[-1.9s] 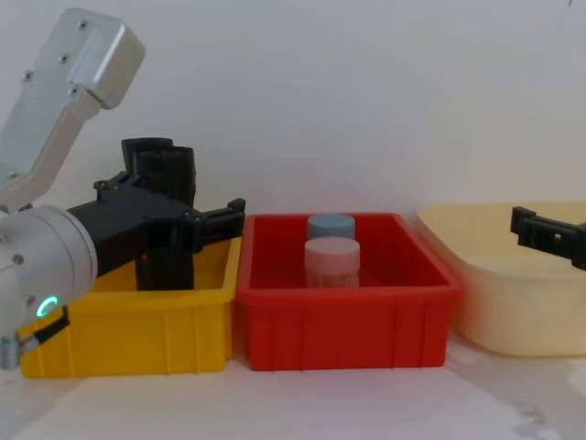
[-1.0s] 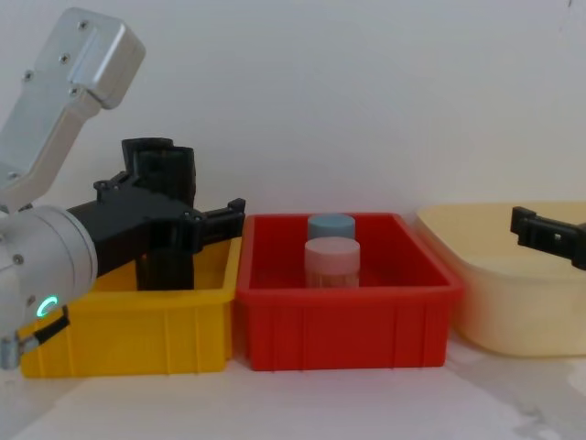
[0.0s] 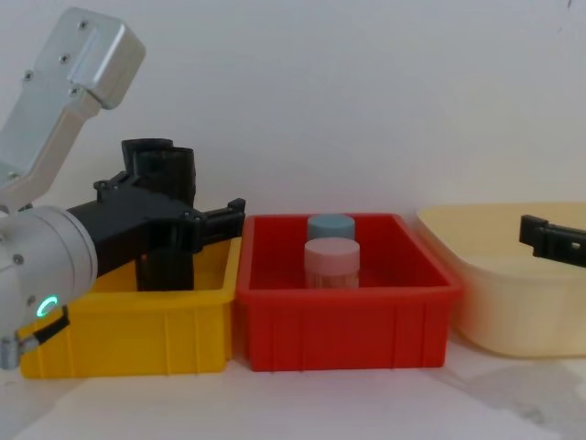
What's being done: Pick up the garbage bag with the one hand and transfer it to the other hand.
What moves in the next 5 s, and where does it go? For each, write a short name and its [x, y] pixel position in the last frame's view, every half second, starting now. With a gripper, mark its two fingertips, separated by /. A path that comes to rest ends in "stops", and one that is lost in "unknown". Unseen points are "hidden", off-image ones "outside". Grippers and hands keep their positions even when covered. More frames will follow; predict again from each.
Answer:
toothpick jar with pink lid: [332, 284] [332, 284] [332, 284] [332, 284] [332, 284] [334, 282] [335, 280] [337, 278] [339, 275] [341, 273] [373, 196]
robot's right gripper: [525, 226]/outside [469, 222]/[540, 194] [398, 234]/[464, 198] [373, 254]/[434, 218] [341, 263]/[398, 224] [322, 269]/[377, 229] [319, 272]/[373, 233] [317, 277]/[370, 238] [321, 273]/[362, 243] [324, 270]/[359, 245] [339, 204]/[377, 183]

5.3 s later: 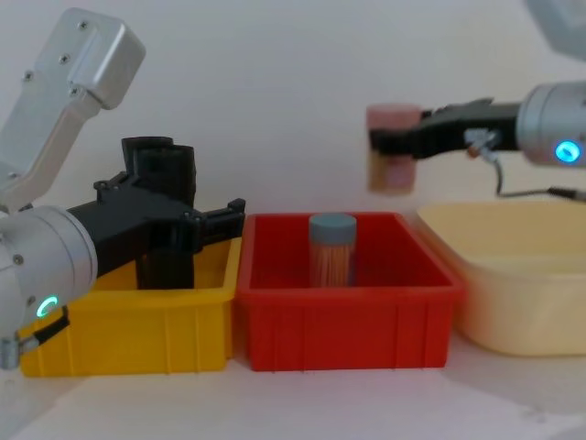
toothpick jar with pink lid: [393, 149] [491, 135] [550, 181] hidden hidden hidden hidden hidden hidden hidden hidden
robot's left gripper: [167, 173]/[244, 202] [167, 173]/[244, 202] [167, 173]/[244, 202] [167, 173]/[244, 202] [167, 173]/[244, 202] [178, 159]/[254, 186] [173, 142]/[251, 165] [121, 151]/[200, 174] [90, 158]/[165, 181] [110, 174]/[178, 192] [149, 186]/[211, 200]
robot's right gripper: [370, 141]/[410, 122] [470, 110]/[514, 93] [536, 166]/[582, 148] [537, 193]/outside [537, 201]/outside stops

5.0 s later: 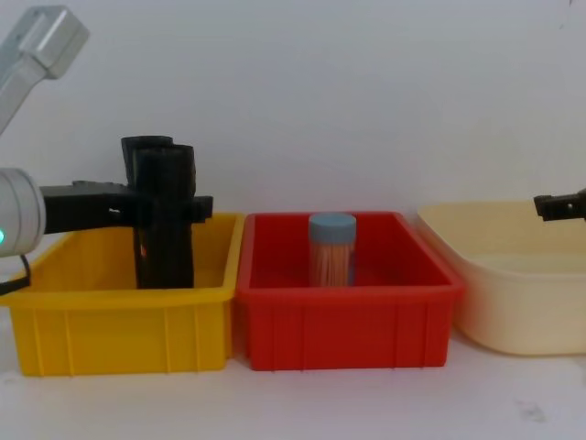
black garbage bag roll: [166, 237] [175, 236] [188, 235] [188, 215] [192, 182] [222, 137] [282, 107] [346, 108] [381, 115] [393, 115] [397, 115]
robot's left gripper: [149, 186]/[211, 200] [179, 192]/[229, 204] [195, 195]/[227, 202] [197, 183]/[228, 190] [199, 145]/[229, 154] [221, 99]/[253, 103] [280, 63]/[310, 58] [354, 72]/[382, 62] [389, 77]/[418, 67] [399, 77]/[428, 67] [402, 77]/[431, 67]
robot's right gripper: [538, 204]/outside [538, 204]/outside [538, 204]/outside [538, 204]/outside [538, 204]/outside [538, 204]/outside [538, 204]/outside [538, 204]/outside [538, 204]/outside [535, 189]/outside [529, 175]/outside

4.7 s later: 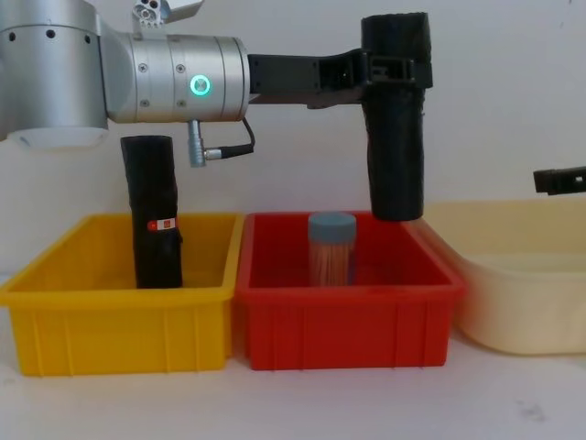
black garbage bag roll: [396, 115] [398, 115] [398, 115] [398, 115] [398, 115] [398, 115] [398, 115] [396, 116] [399, 115] [430, 116] [483, 131]
robot's left gripper: [401, 77]/[429, 67] [403, 77]/[431, 67] [403, 78]/[432, 67] [403, 77]/[432, 67] [403, 77]/[432, 67] [403, 77]/[432, 67] [403, 77]/[432, 67] [403, 77]/[432, 67] [399, 79]/[437, 65] [391, 82]/[444, 62] [391, 81]/[444, 62]
robot's right gripper: [537, 181]/outside [513, 176]/[571, 154] [463, 180]/[515, 159] [426, 183]/[476, 164] [397, 170]/[446, 155] [370, 172]/[417, 159] [349, 177]/[396, 165] [351, 176]/[379, 169] [354, 175]/[378, 169] [379, 170]/[403, 165] [443, 179]/[468, 172]

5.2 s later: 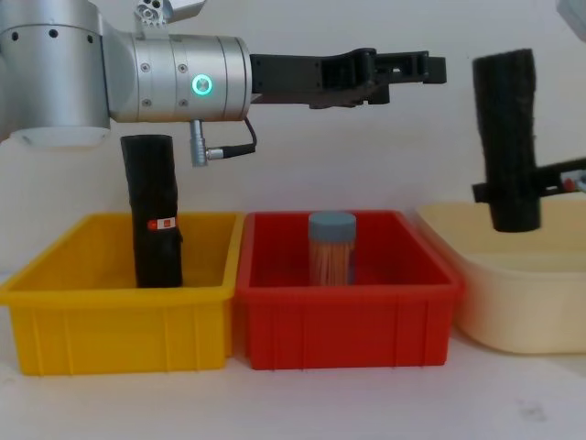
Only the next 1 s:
black garbage bag roll: [509, 140] [516, 191] [524, 242]
robot's right gripper: [473, 190]/[500, 182] [516, 220]/[550, 206] [520, 230]/[578, 206]

